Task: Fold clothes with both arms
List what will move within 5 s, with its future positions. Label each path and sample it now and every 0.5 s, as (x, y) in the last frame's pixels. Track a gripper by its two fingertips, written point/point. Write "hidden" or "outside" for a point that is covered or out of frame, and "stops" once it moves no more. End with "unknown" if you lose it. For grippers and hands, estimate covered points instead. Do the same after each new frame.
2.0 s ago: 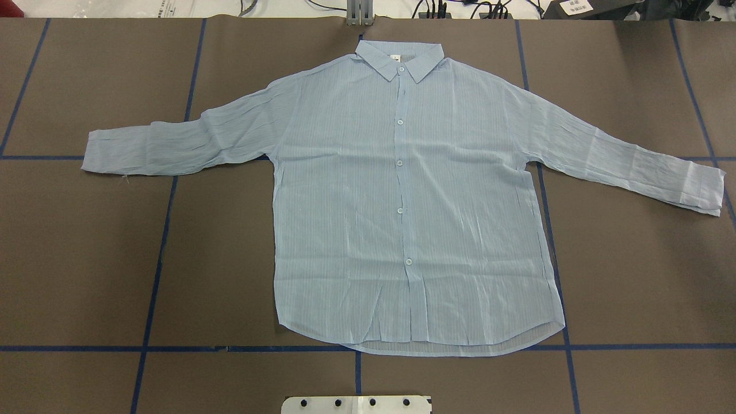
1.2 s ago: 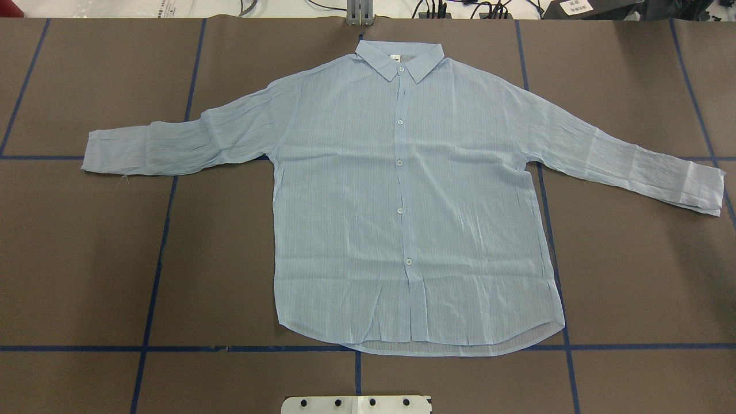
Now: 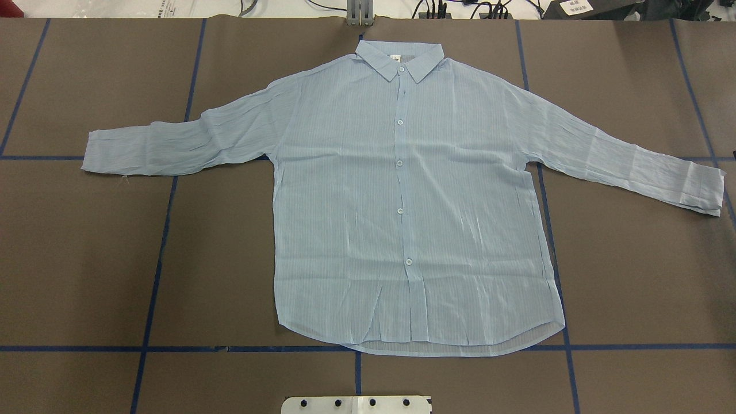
light blue button-up shirt: (406, 193) (406, 193) (406, 193) (406, 193) (406, 193) (406, 193) (402, 194) (394, 194) (385, 195) stops
robot's right gripper: outside (729, 167)/outside (717, 174)/outside (704, 173)/(735, 169) (703, 174)/(730, 171) (710, 173)/(713, 173) (691, 159)/(692, 159) (624, 144)/(625, 144) (469, 135)/(470, 136) (358, 118)/(358, 118) (334, 114)/(334, 115)

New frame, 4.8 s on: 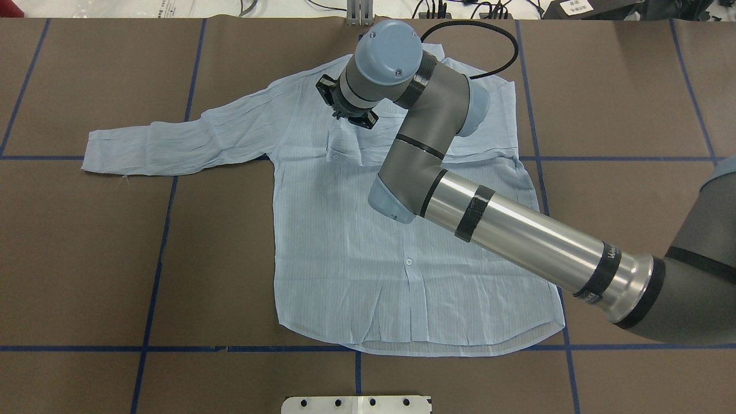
robot's left gripper: outside outside outside outside/(30, 128) (34, 134)/(72, 137) (55, 145)/(91, 147) (75, 155)/(110, 156) (81, 162)/(113, 163) (80, 164)/(111, 165) stops
robot's right gripper: (337, 115)/(338, 115) (323, 111)/(331, 117) (301, 99)/(334, 124) (335, 103)/(369, 130) (397, 104)/(432, 130) (430, 107)/(465, 133) (437, 109)/(472, 135) stops

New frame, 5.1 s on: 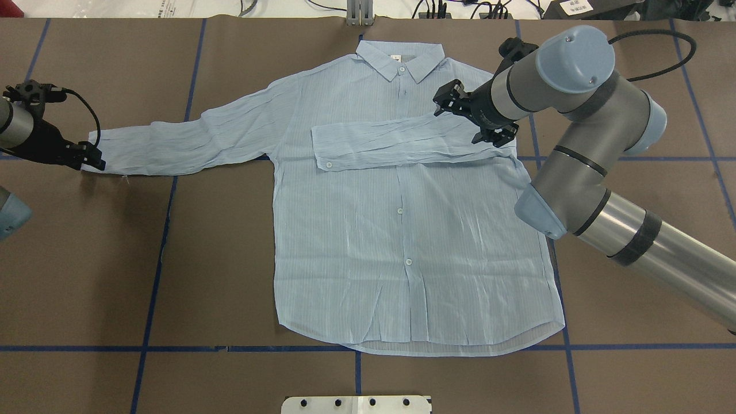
light blue button-up shirt: (381, 198) (381, 198) (383, 198) (391, 200) (398, 201) (404, 203) stops
robot's left gripper: (80, 167)/(105, 167) (91, 165)/(96, 165) (106, 152)/(107, 152) (169, 117)/(170, 117) (276, 111)/(277, 111) (370, 117)/(371, 117) (408, 130)/(409, 130) (422, 136)/(423, 136) (416, 142)/(437, 131) (377, 153)/(411, 135) (319, 154)/(352, 140)
robot's right gripper: (438, 113)/(472, 138) (438, 113)/(472, 138) (439, 113)/(473, 138) (467, 117)/(502, 140) (495, 119)/(532, 138) (511, 120)/(548, 138) (518, 122)/(555, 140) (523, 124)/(560, 140) (525, 123)/(562, 140) (513, 148)/(549, 169) (510, 209)/(546, 233)

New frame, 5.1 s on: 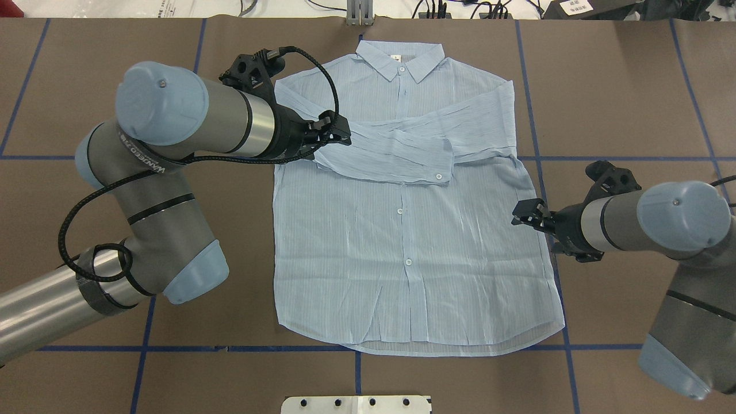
robot's left gripper: (315, 153)/(348, 140) (309, 150)/(343, 137) (308, 148)/(342, 134) (308, 147)/(341, 133) (308, 147)/(341, 133) (308, 147)/(341, 133) (308, 147)/(341, 133) (301, 151)/(334, 138) (272, 205)/(304, 192) (266, 282)/(298, 270) (268, 314)/(299, 302)
robot's right gripper: (515, 221)/(551, 246) (535, 267)/(572, 295) (537, 289)/(573, 316) (536, 297)/(572, 323) (538, 303)/(568, 324) (540, 309)/(563, 326) (548, 316)/(556, 322) (550, 318)/(550, 318) stops

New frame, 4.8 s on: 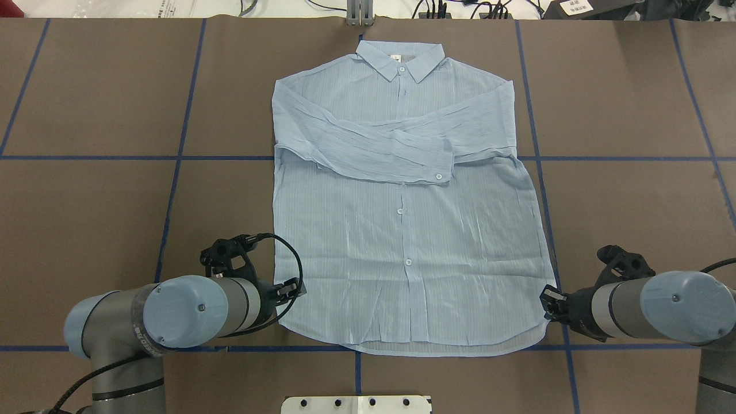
light blue button-up shirt: (408, 205) (408, 205) (408, 205) (408, 205) (408, 205) (408, 209) (408, 223) (405, 202) (401, 177) (397, 157) (396, 147)
robot's left gripper: (266, 303)/(297, 291) (272, 325)/(300, 314) (276, 324)/(294, 317) (276, 319)/(292, 312) (284, 315)/(284, 315) (276, 319)/(276, 319) (265, 321)/(265, 321) (268, 285)/(268, 285) (254, 212)/(254, 212) (256, 156)/(257, 155) (261, 119)/(261, 119)
robot's right gripper: (548, 314)/(548, 315) (548, 314)/(548, 314) (548, 313)/(548, 313) (548, 313)/(548, 313) (547, 312)/(547, 312) (552, 313)/(552, 313) (573, 311)/(573, 311) (580, 276)/(580, 276) (561, 213)/(561, 214) (526, 153)/(526, 153) (524, 117)/(524, 117)

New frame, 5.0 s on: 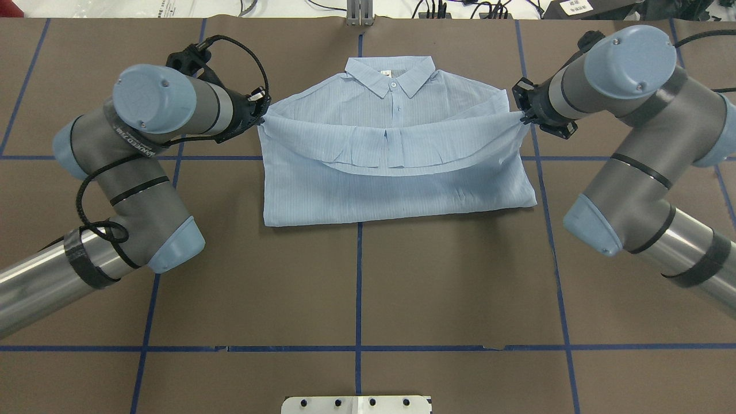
light blue button-up shirt: (396, 147) (395, 145) (395, 143) (394, 141) (393, 140) (389, 138) stops
robot's left gripper: (260, 120)/(260, 120) (267, 109)/(268, 109) (269, 104)/(269, 104) (268, 105)/(269, 105) (267, 103)/(267, 103) (262, 92)/(262, 92) (256, 82)/(257, 81) stops
robot's right gripper: (524, 119)/(524, 119) (512, 95)/(513, 95) (506, 85)/(506, 85) (503, 86)/(503, 87) (499, 88)/(503, 92) (494, 84)/(509, 98) (505, 122)/(522, 138) (501, 158)/(519, 175) (502, 169)/(521, 187) (502, 171)/(523, 190) (504, 176)/(517, 187)

